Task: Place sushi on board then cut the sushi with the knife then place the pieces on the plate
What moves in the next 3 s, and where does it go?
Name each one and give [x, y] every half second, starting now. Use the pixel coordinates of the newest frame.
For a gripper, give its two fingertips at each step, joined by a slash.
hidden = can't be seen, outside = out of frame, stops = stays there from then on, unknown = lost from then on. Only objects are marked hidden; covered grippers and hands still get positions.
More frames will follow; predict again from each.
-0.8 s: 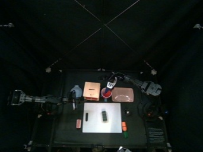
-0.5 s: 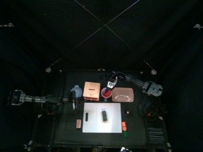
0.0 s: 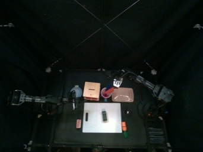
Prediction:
red plastic knife: [112, 89] [111, 96] [109, 101] [107, 105] [105, 110] [105, 111] [105, 112]
robot's left gripper: [86, 100]/[86, 100] [85, 99]/[85, 99] [85, 103]/[85, 106] [90, 104]/[89, 112] [95, 107]/[95, 114] [98, 109]/[98, 115] [99, 109]/[99, 115]
robot's right gripper: [114, 87]/[114, 87] [116, 94]/[116, 93] [114, 106]/[114, 105] [112, 107]/[112, 107] [111, 110]/[111, 109] [111, 111]/[111, 111] [111, 112]/[111, 112]

